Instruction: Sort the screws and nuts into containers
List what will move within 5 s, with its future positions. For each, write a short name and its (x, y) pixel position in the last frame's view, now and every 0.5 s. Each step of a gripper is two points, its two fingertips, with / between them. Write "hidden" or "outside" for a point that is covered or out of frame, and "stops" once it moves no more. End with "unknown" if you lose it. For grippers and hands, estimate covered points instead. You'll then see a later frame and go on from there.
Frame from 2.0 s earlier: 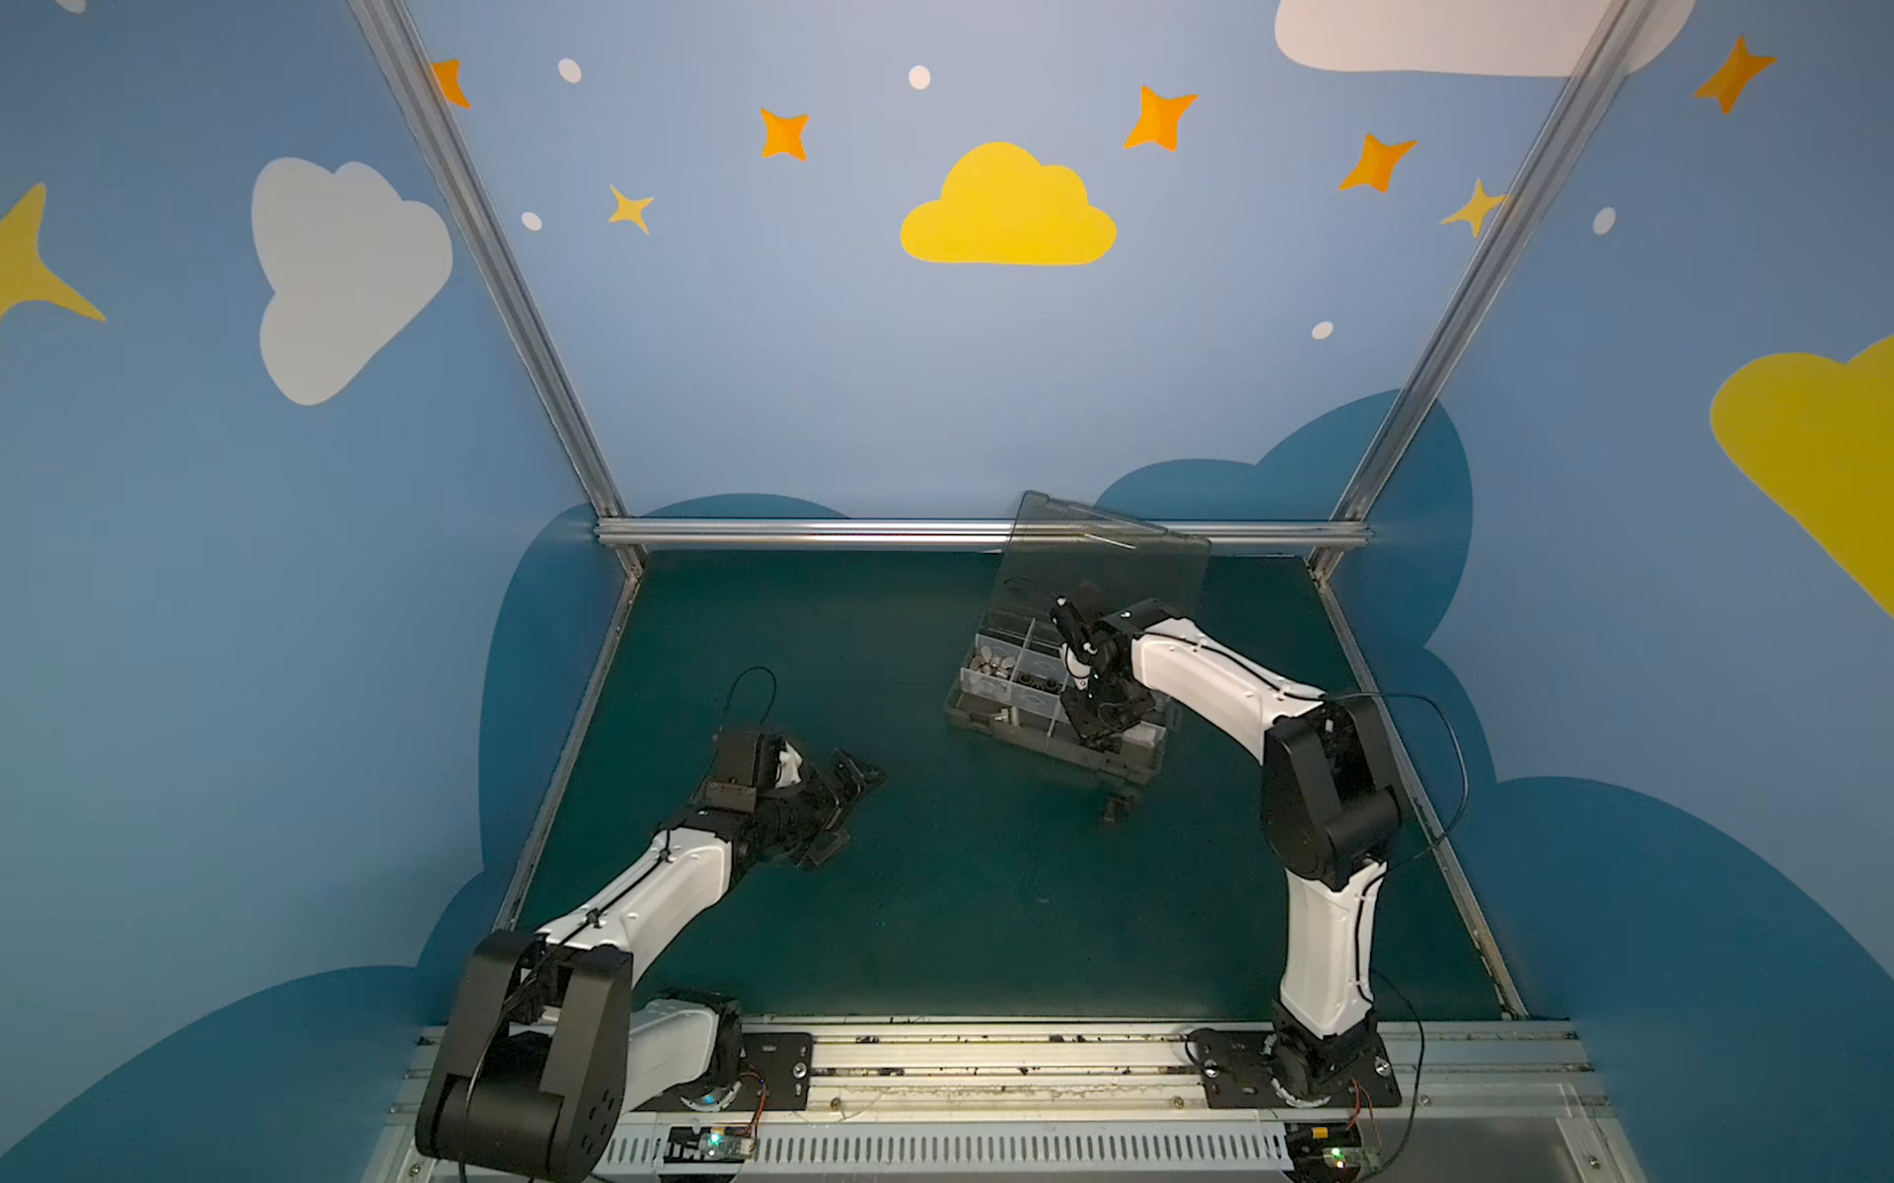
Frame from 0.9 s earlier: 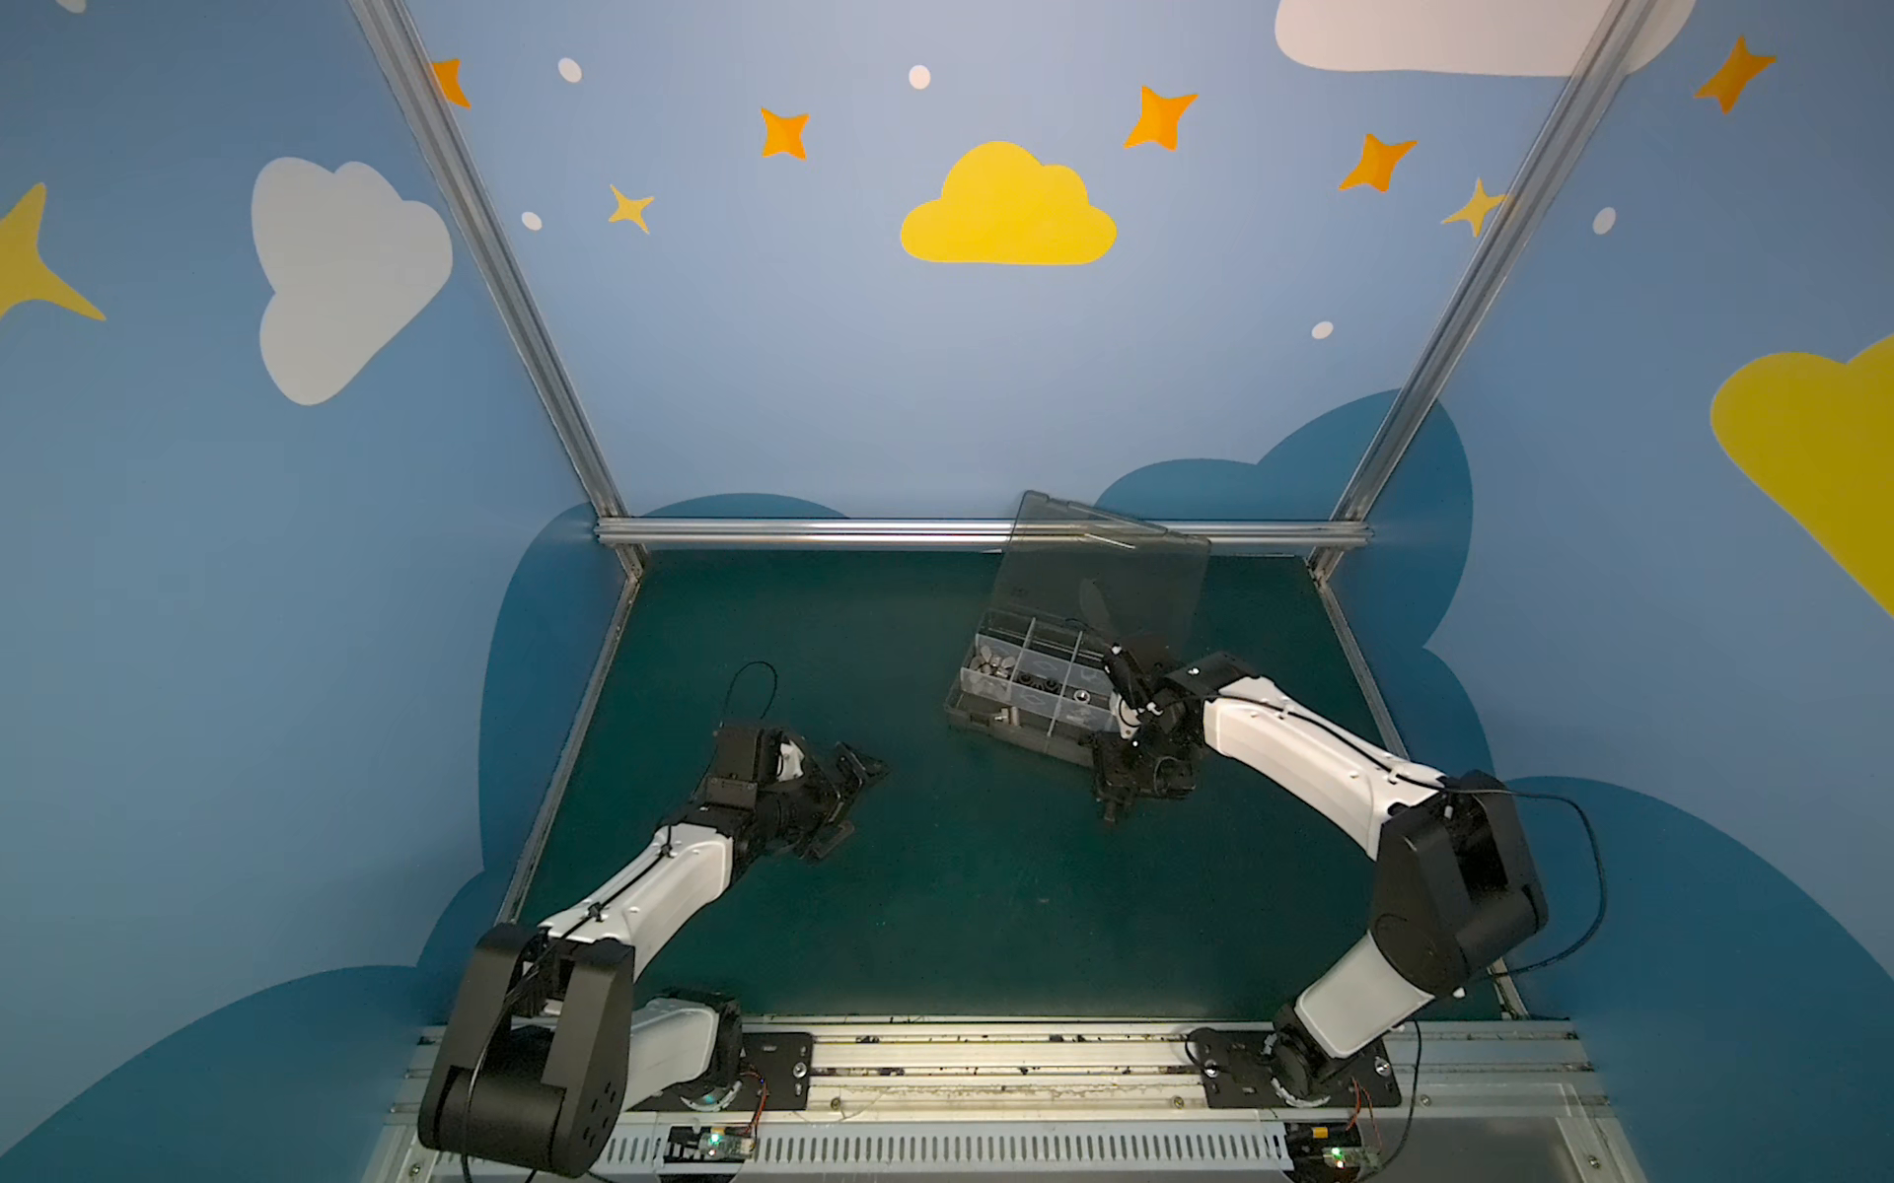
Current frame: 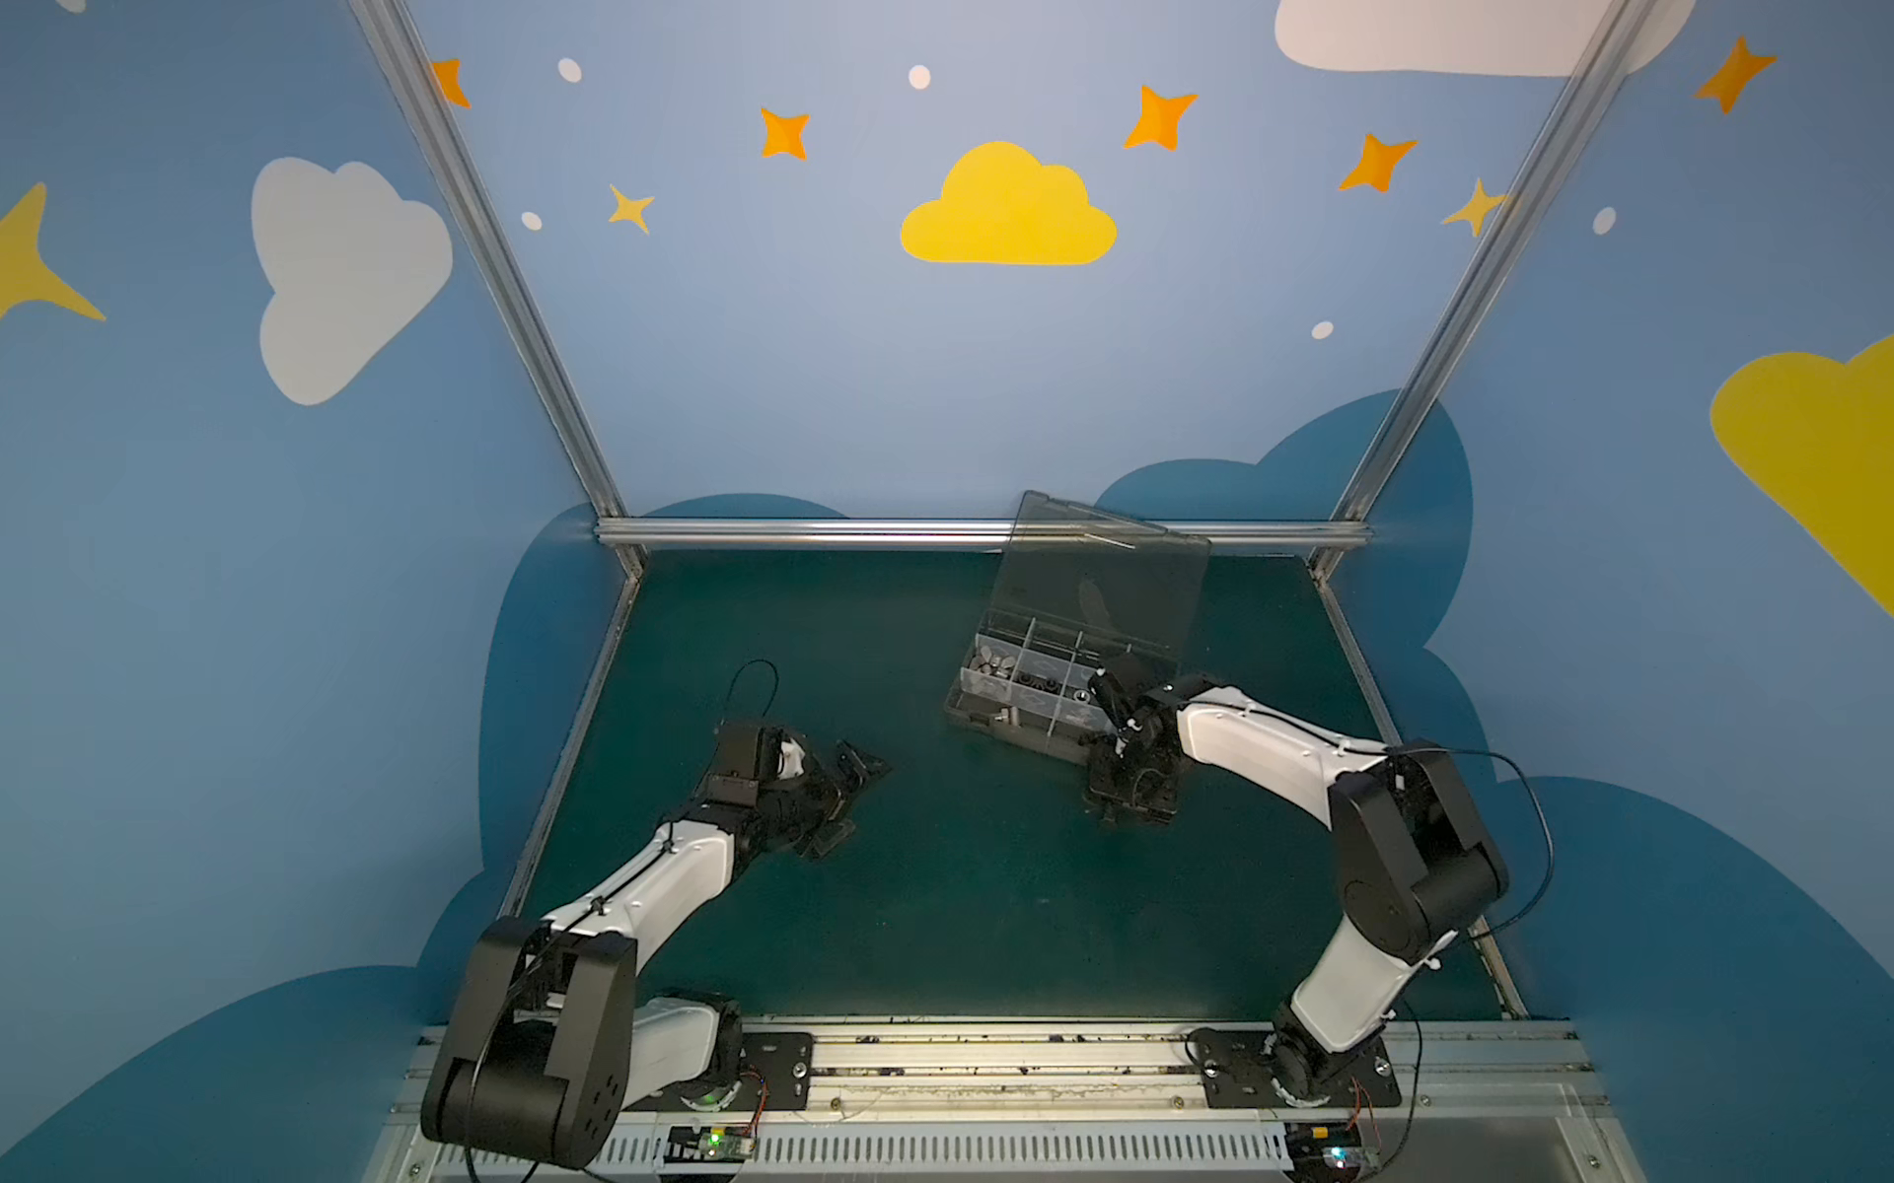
black screw: (1110, 813) (1110, 813) (1110, 813) (1110, 813) (1111, 815) (1113, 808) (1114, 775) (1119, 744) stops
right gripper: (1101, 816)/(1133, 816) (1100, 817)/(1132, 817) (1099, 818)/(1130, 818) (1098, 819)/(1127, 819) (1104, 819)/(1125, 819) (1107, 811)/(1122, 811) (1108, 778)/(1123, 778) (1113, 747)/(1128, 747) stops

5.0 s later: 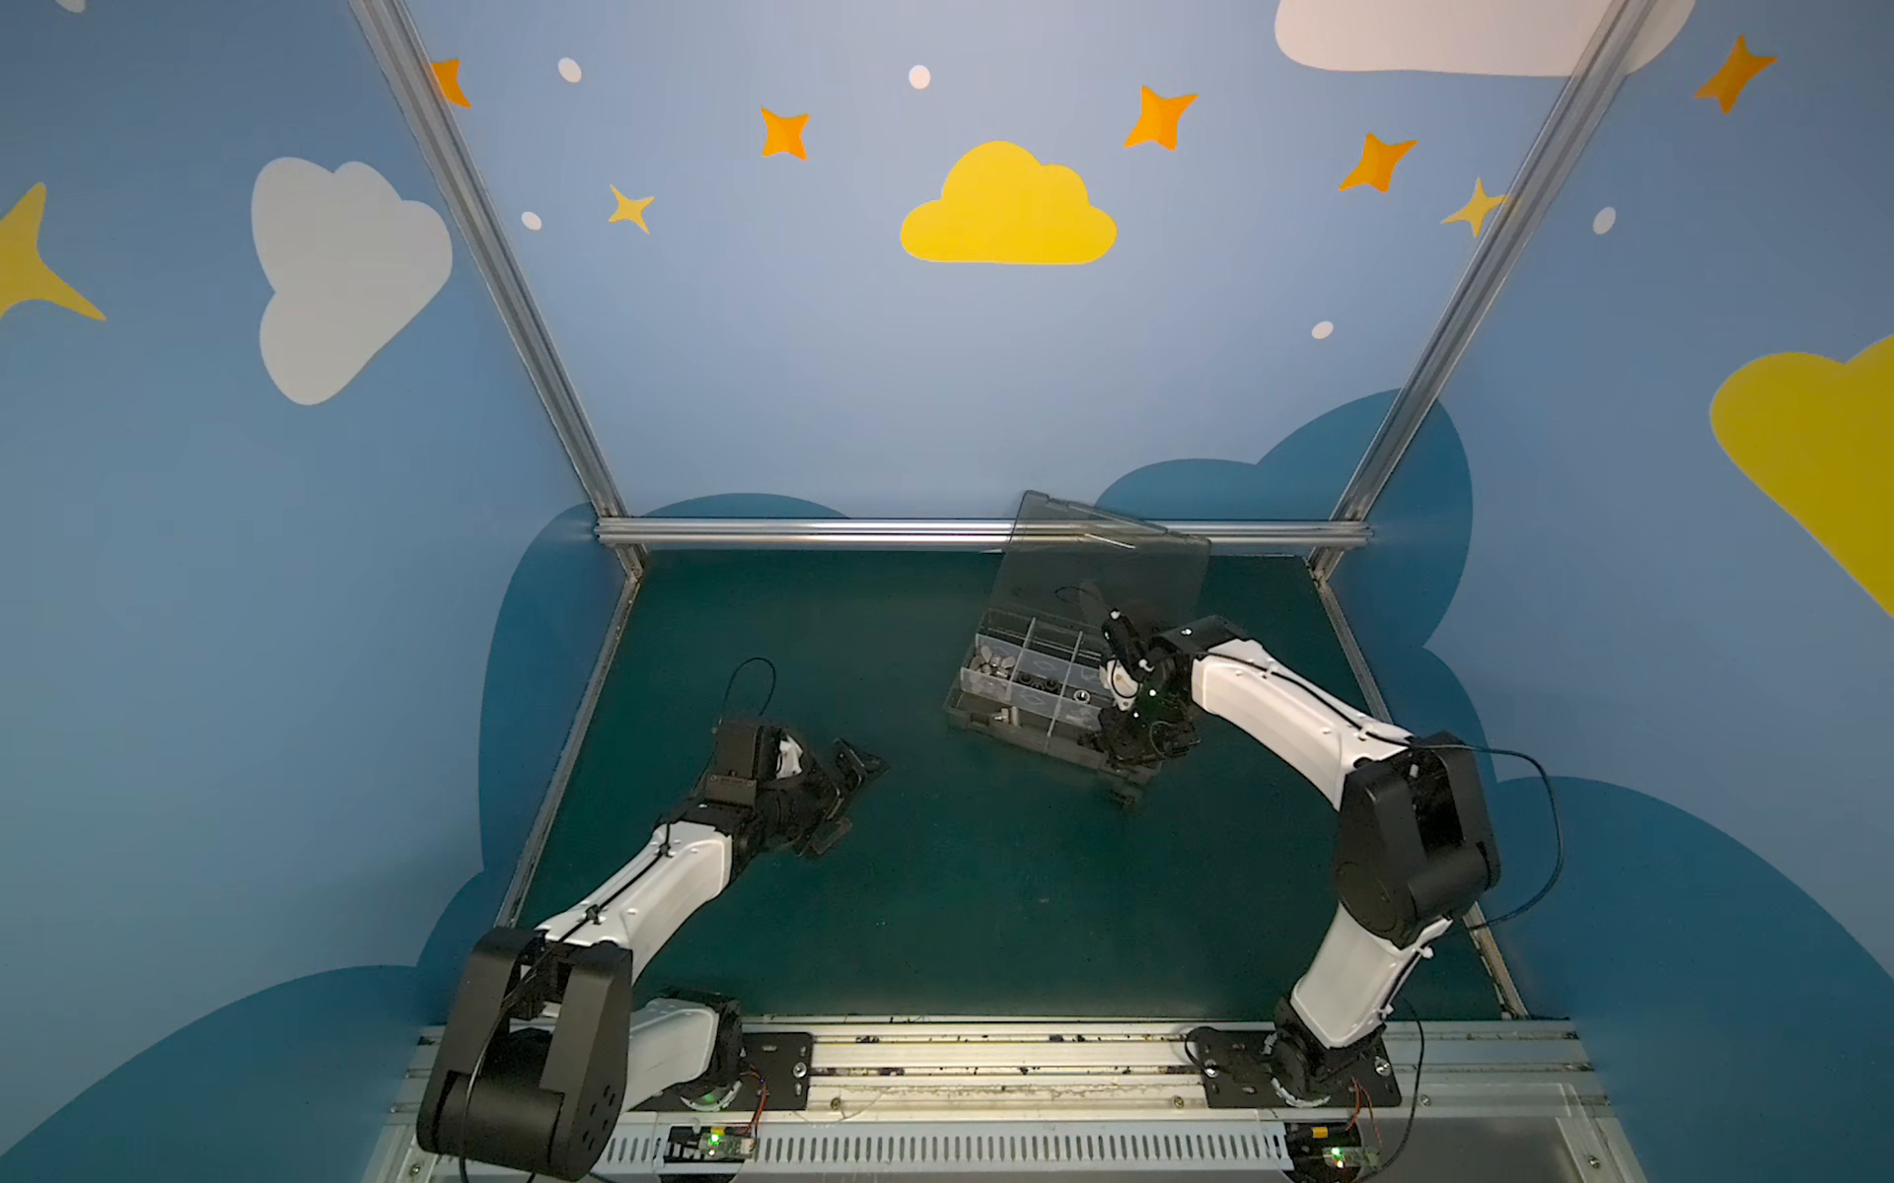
right gripper: (1113, 757)/(1136, 757) (1118, 793)/(1142, 790) (1113, 799)/(1136, 796) (1109, 809)/(1133, 801) (1107, 812)/(1133, 801) (1104, 813)/(1131, 801) (1100, 815)/(1127, 803) (1096, 816)/(1123, 804) (1094, 816)/(1118, 804) stops

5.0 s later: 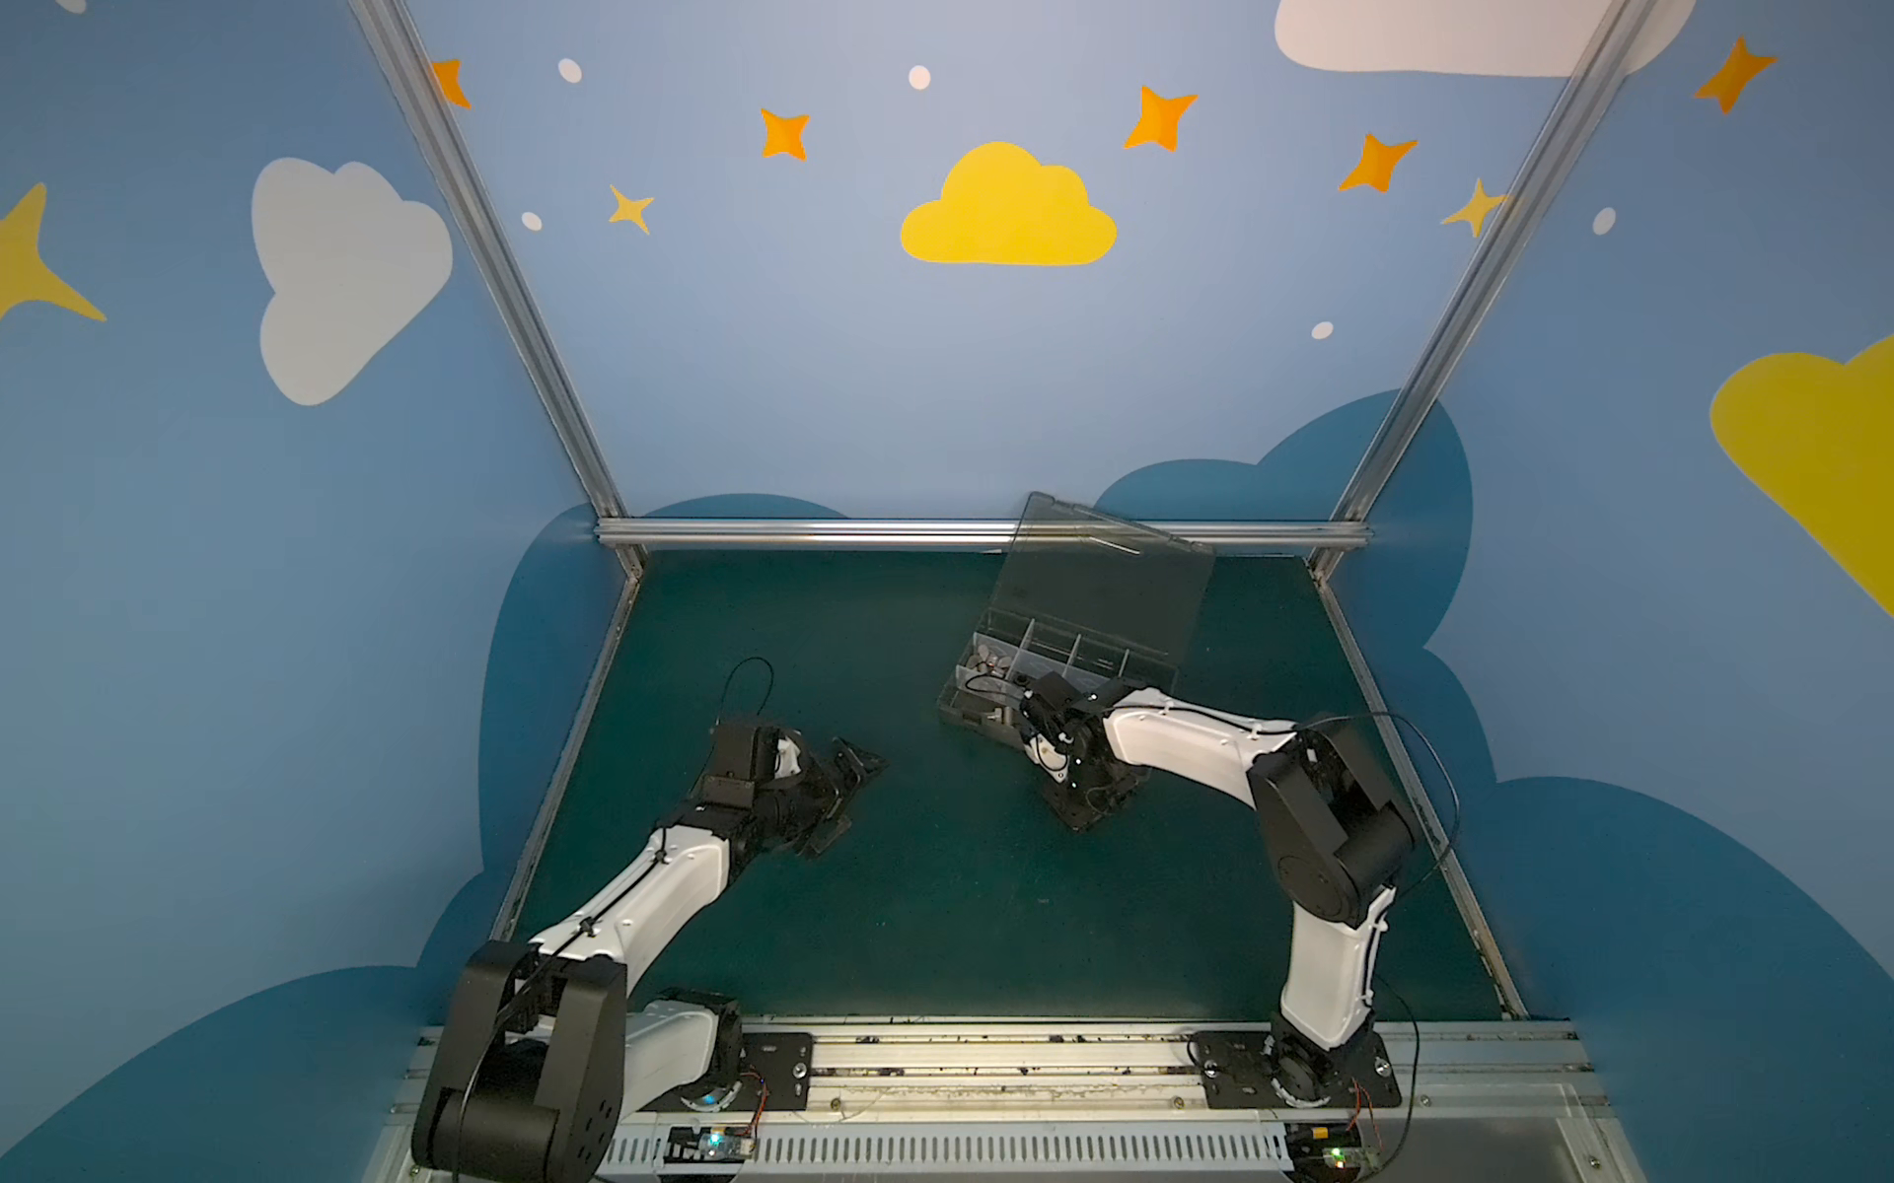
black screw: (1098, 807) (1098, 807) (1098, 804) (1108, 776) (1122, 761) stops
left gripper: (882, 763)/(849, 825) (882, 763)/(849, 825) (882, 763)/(849, 825) (882, 763)/(849, 825) (882, 763)/(849, 825) (882, 760)/(849, 822) (882, 752)/(849, 814) (865, 741)/(832, 792) (833, 727)/(800, 758) (801, 714)/(769, 724) (792, 731)/(697, 742)
right gripper: (1089, 813)/(1107, 804) (1089, 813)/(1107, 804) (1089, 810)/(1107, 801) (1099, 781)/(1117, 773) (1113, 765)/(1130, 758) (1122, 752)/(1141, 746) (1122, 745)/(1144, 739) (1143, 737)/(1171, 734) (1183, 728)/(1220, 729) (1223, 719)/(1269, 725) (1214, 735)/(1296, 731)

